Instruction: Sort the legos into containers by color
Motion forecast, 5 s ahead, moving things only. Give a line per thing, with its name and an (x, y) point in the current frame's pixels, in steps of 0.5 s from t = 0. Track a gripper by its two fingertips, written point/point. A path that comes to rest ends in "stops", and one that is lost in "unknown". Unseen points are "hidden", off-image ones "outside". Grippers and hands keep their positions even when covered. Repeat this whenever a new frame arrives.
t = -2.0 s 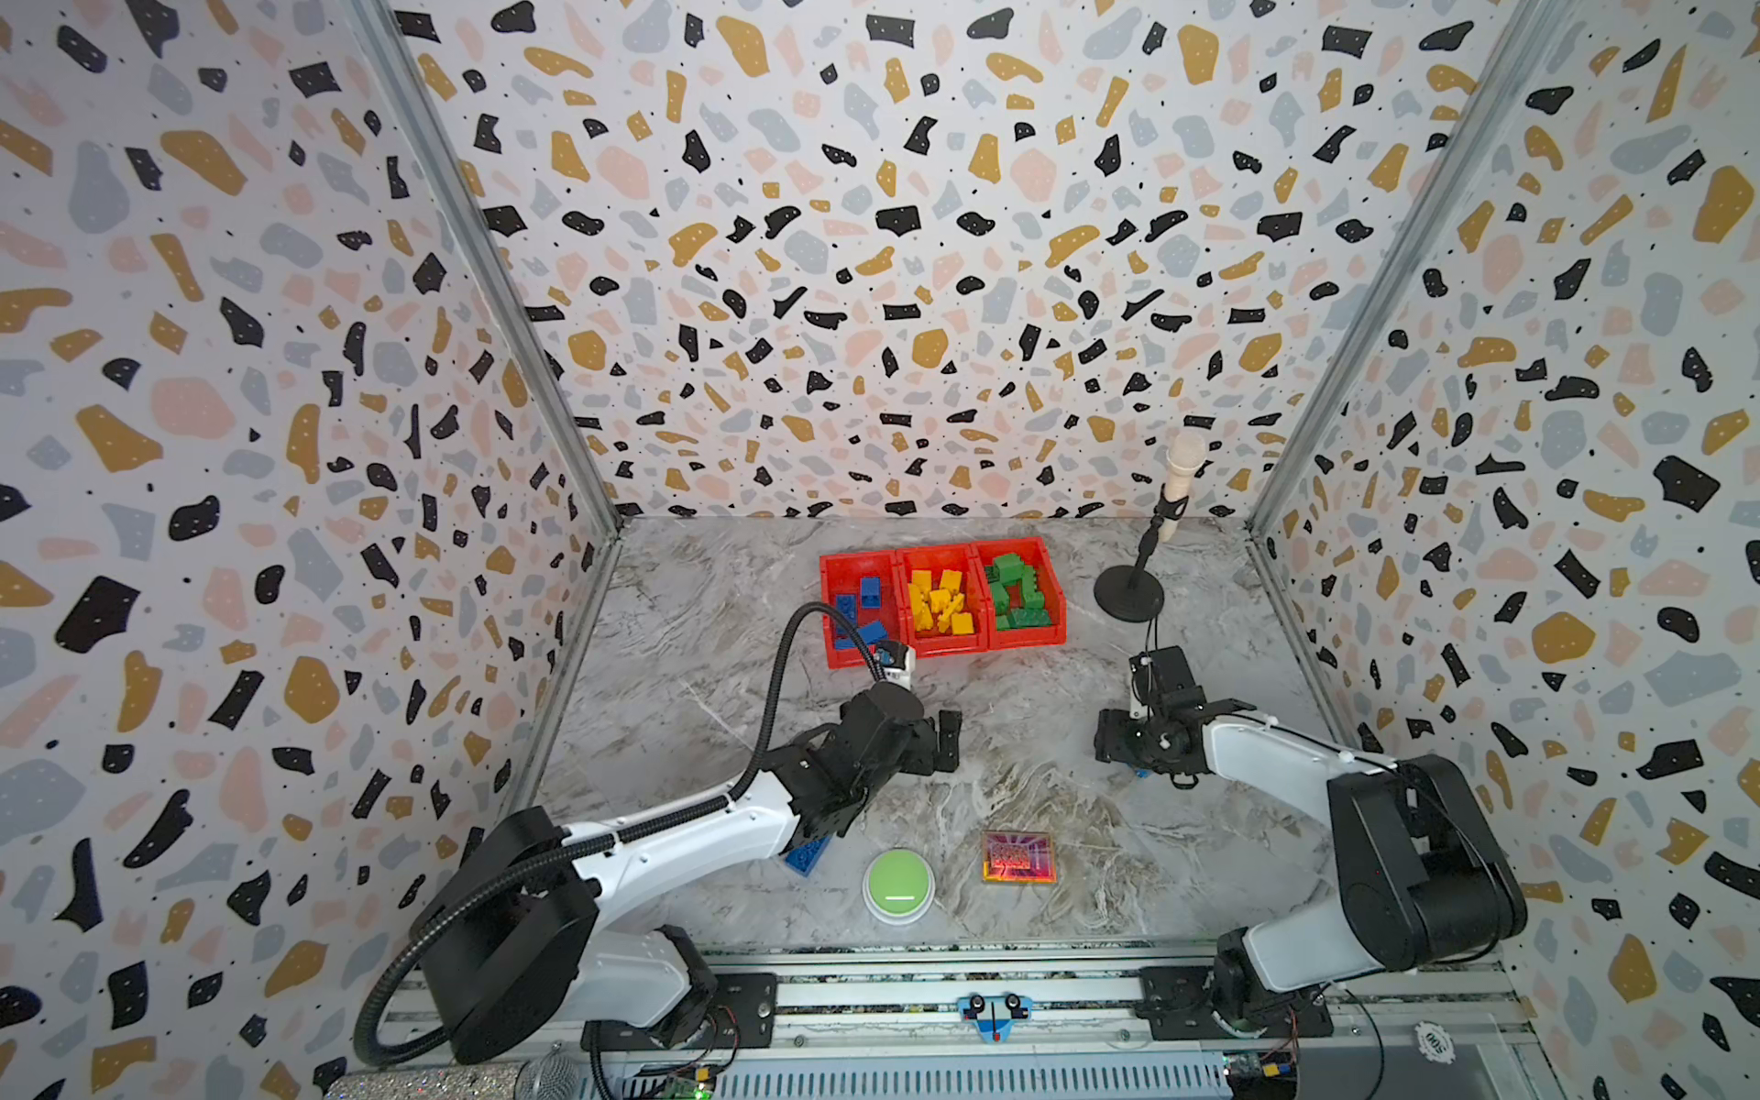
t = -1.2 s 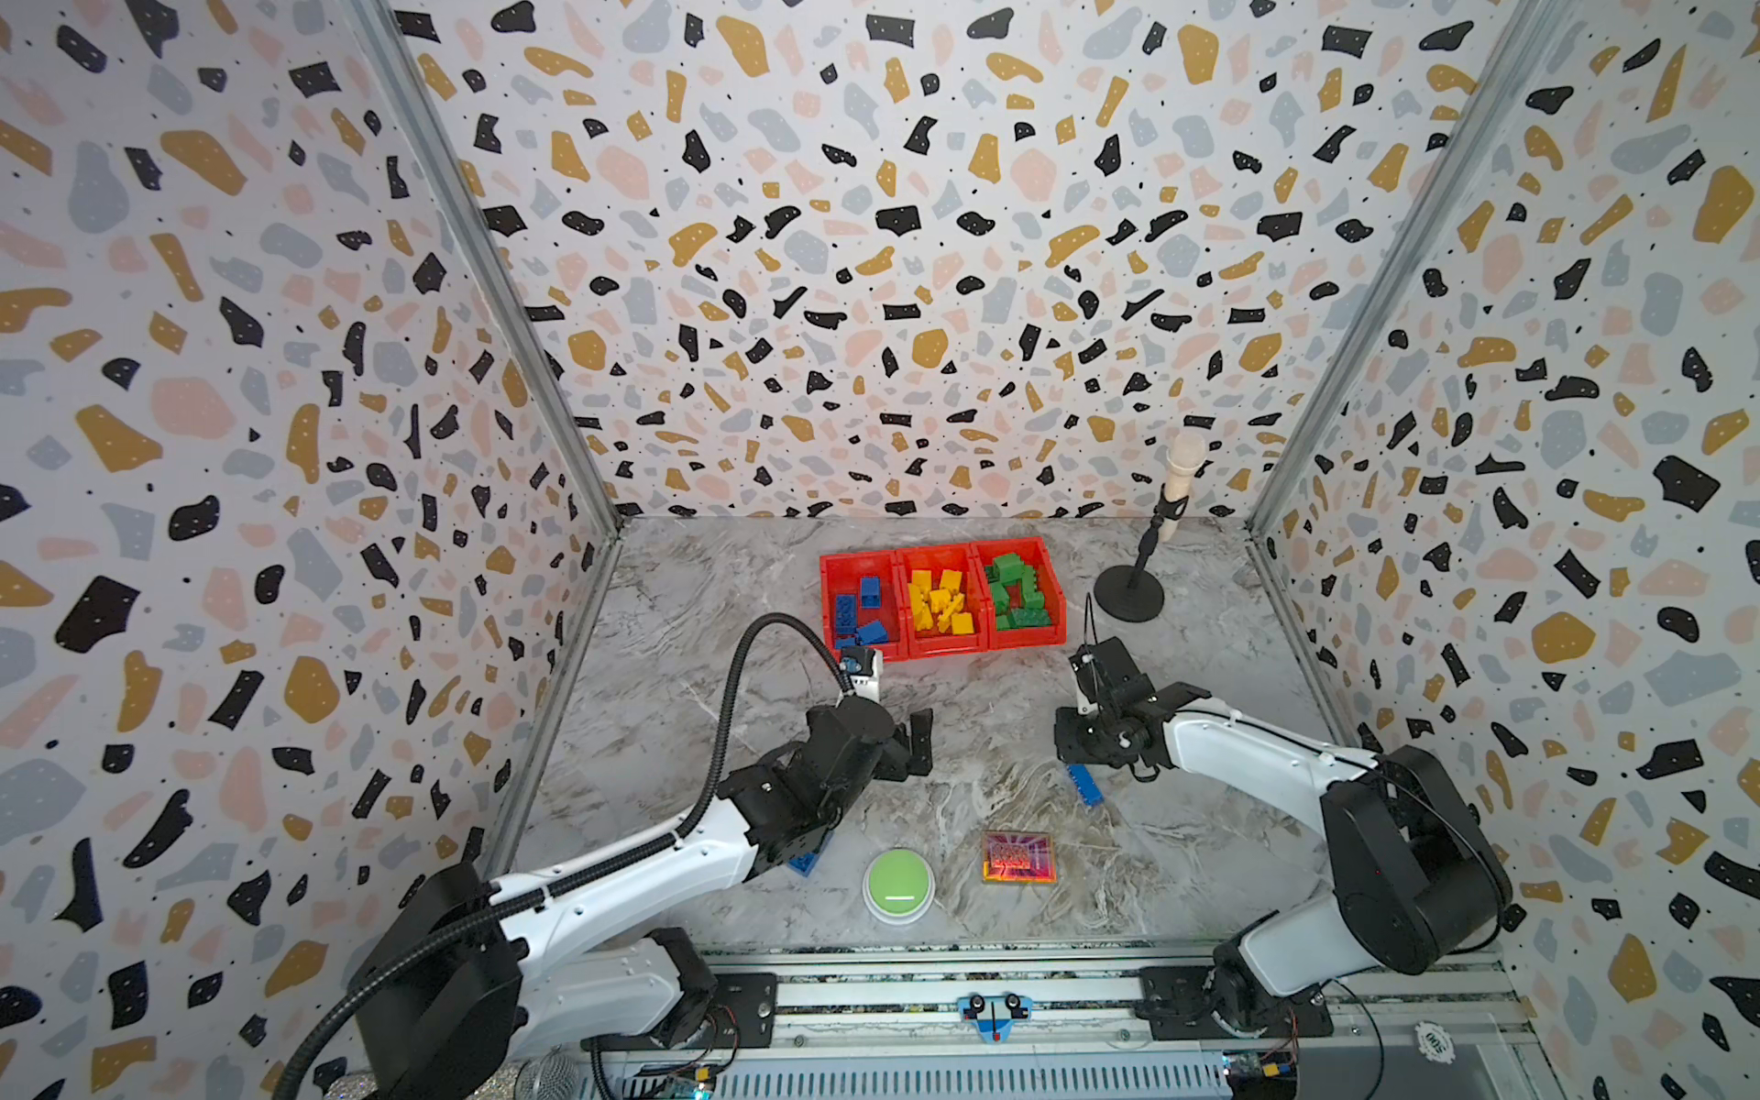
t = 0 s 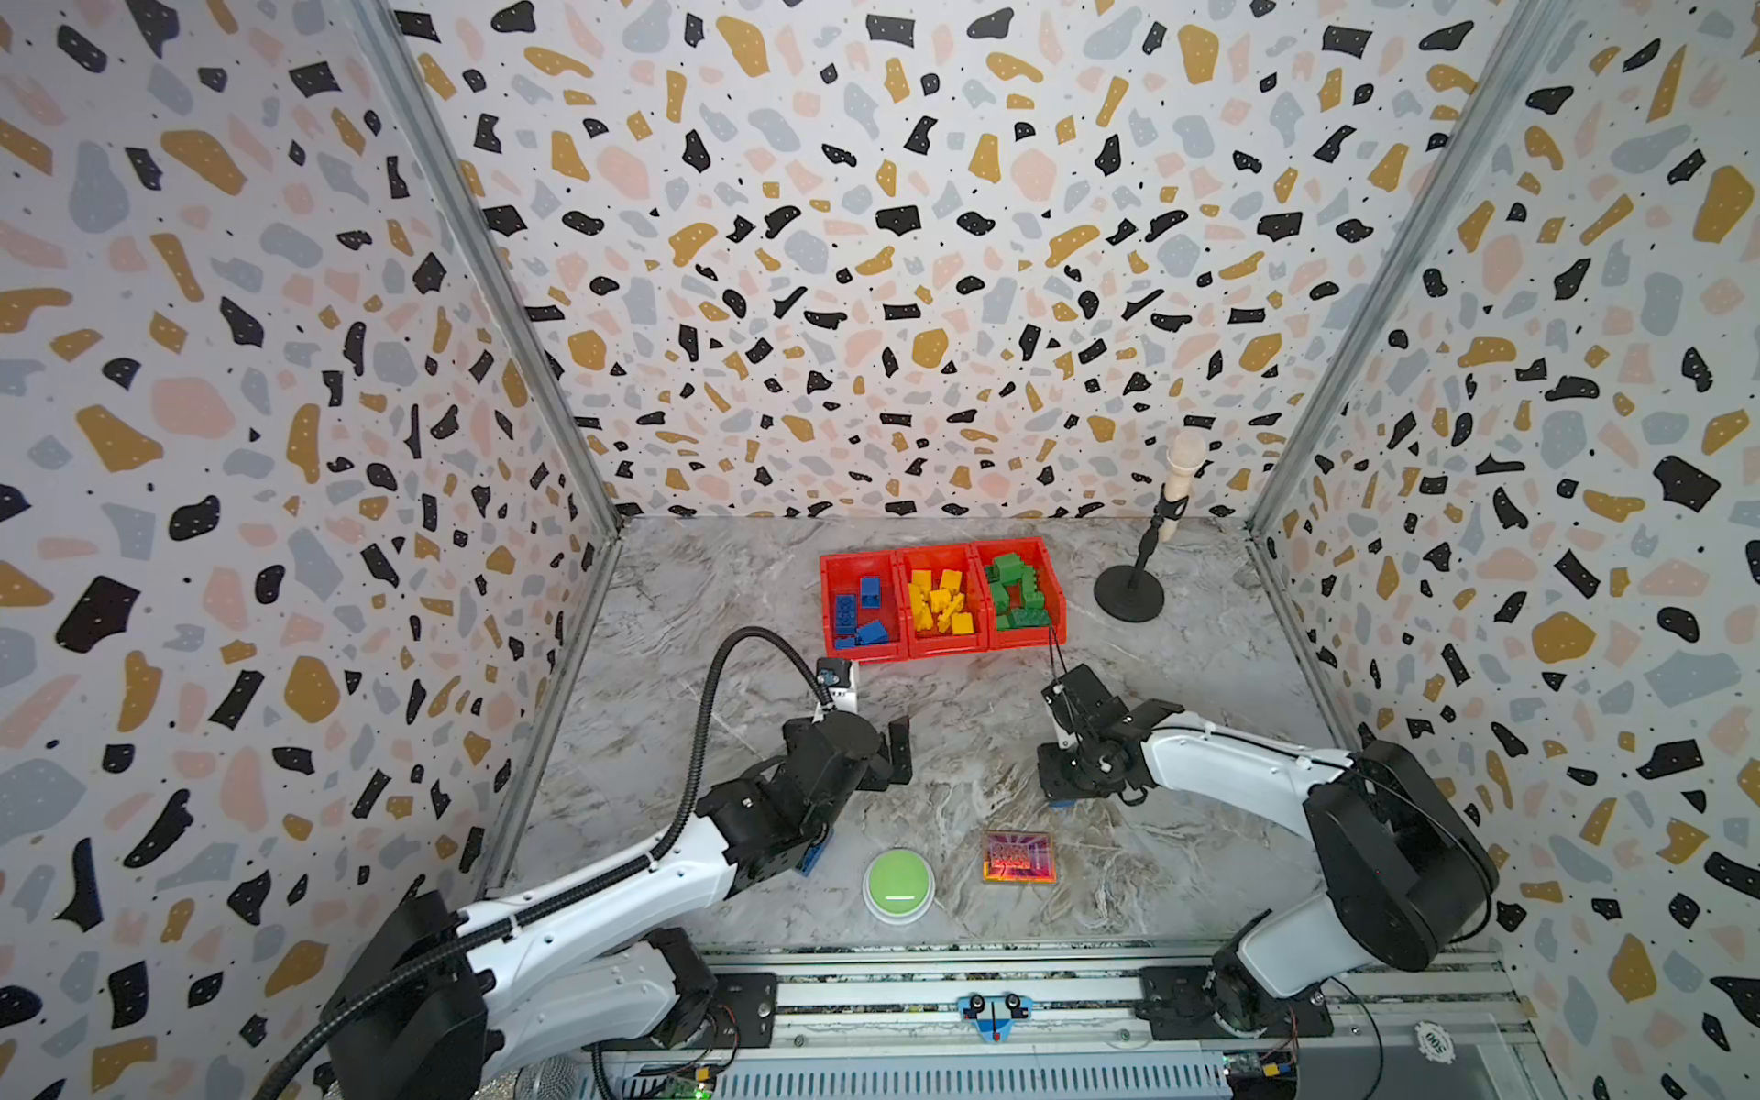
narrow blue lego brick: (1061, 792) (941, 627) (882, 614) (874, 625) stops
left gripper: (800, 723)/(899, 723) (748, 745)/(853, 734) (759, 769)/(837, 762) (780, 816)/(837, 816) (787, 847)/(833, 853) (791, 852)/(834, 867) (809, 851)/(844, 866) (849, 829)/(874, 834) (845, 755)/(869, 761) (841, 682)/(864, 687) (814, 681)/(839, 685)
right gripper: (1051, 797)/(1051, 767) (935, 635)/(935, 616) (874, 605)/(872, 579) (886, 625)/(875, 593) (935, 664)/(911, 628) (964, 685)/(934, 647) (994, 694)/(963, 654) (1025, 717)/(989, 673) (1041, 733)/(1005, 688) (1056, 749)/(1021, 702) (1065, 759)/(1029, 711)

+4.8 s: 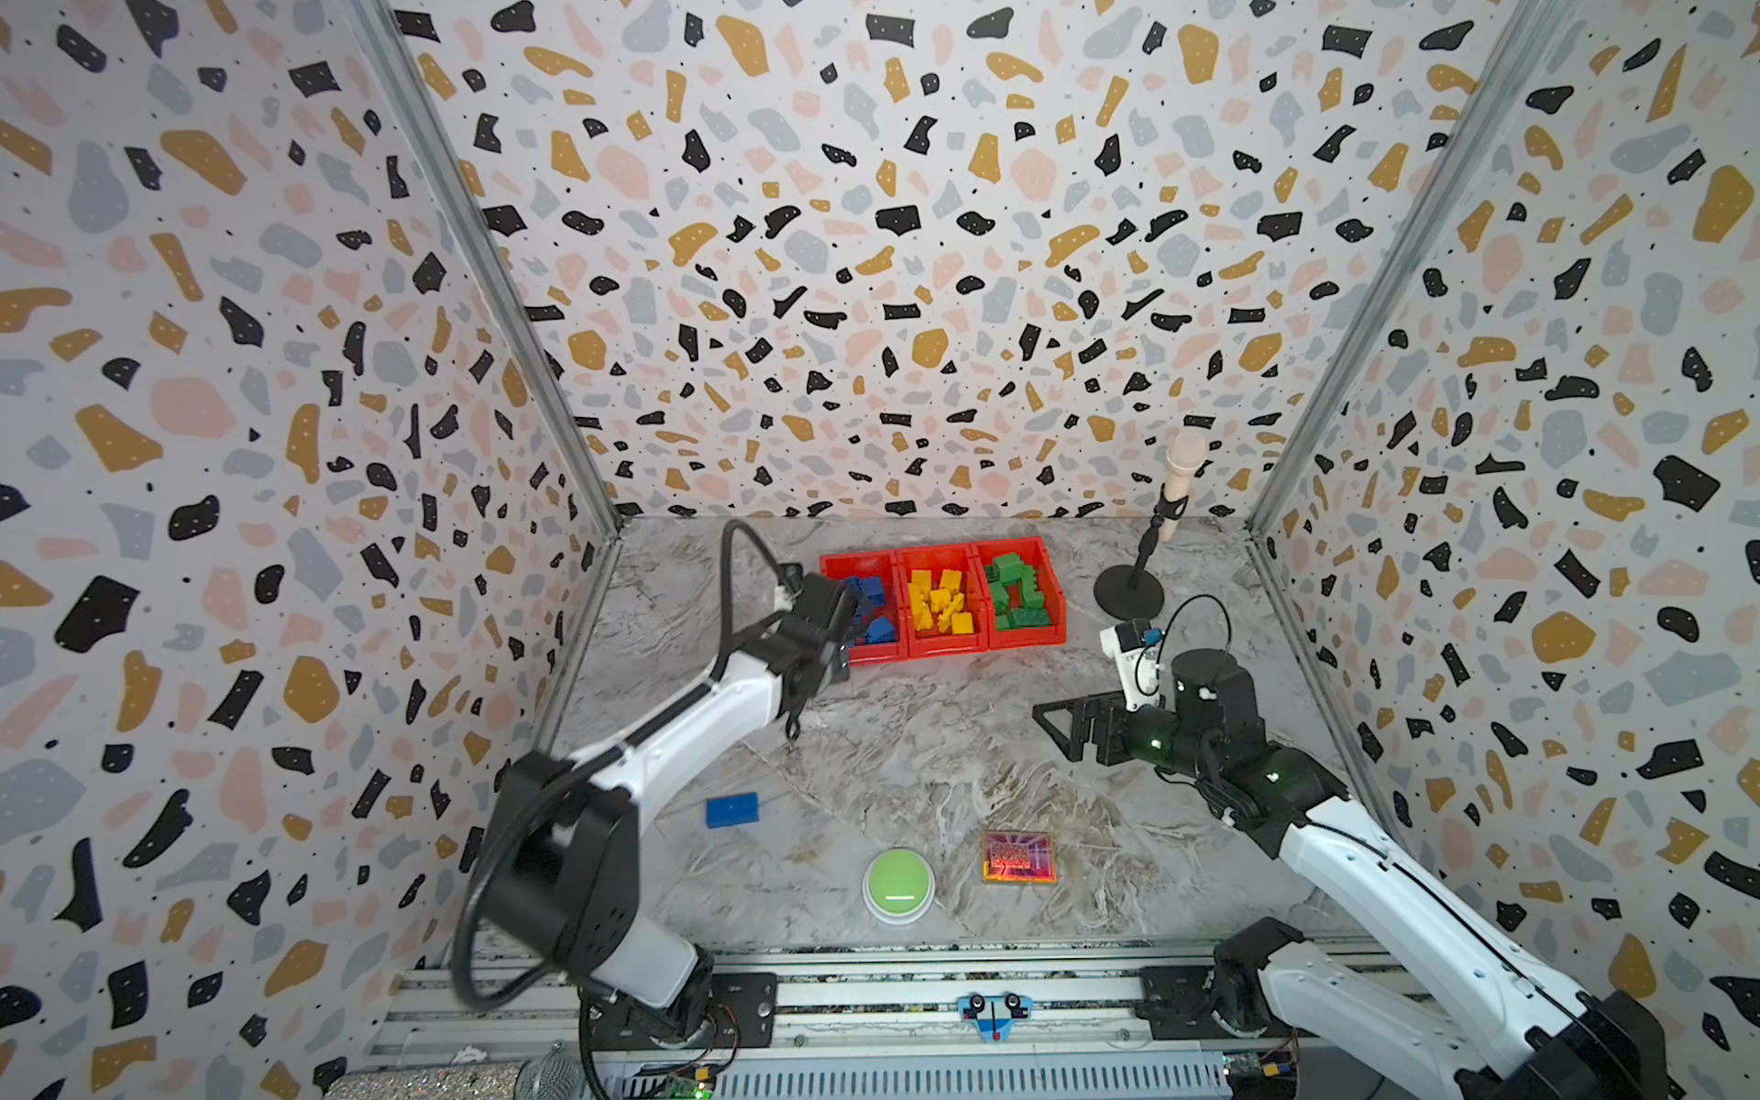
wide blue lego brick: (731, 808) hidden hidden hidden hidden hidden (877, 611) stops
left gripper: (839, 632)/(861, 638) (763, 777)/(794, 780) (761, 801)/(789, 810) (779, 799)/(804, 811) (843, 697)/(866, 708) (865, 625)/(887, 632) (867, 604)/(894, 608) (751, 643)/(819, 631) (646, 711)/(731, 679) (630, 731)/(712, 693) (635, 718)/(717, 685)
right gripper: (1067, 759)/(1031, 712) (1062, 759)/(1024, 710) (1069, 767)/(1031, 716) (1068, 765)/(1031, 717) (1062, 755)/(1029, 708) (1067, 755)/(1036, 709) (1070, 756)/(1041, 708) (1090, 760)/(1070, 705) (1132, 758)/(1134, 702) (1154, 745)/(1163, 690) (1149, 735)/(1155, 678)

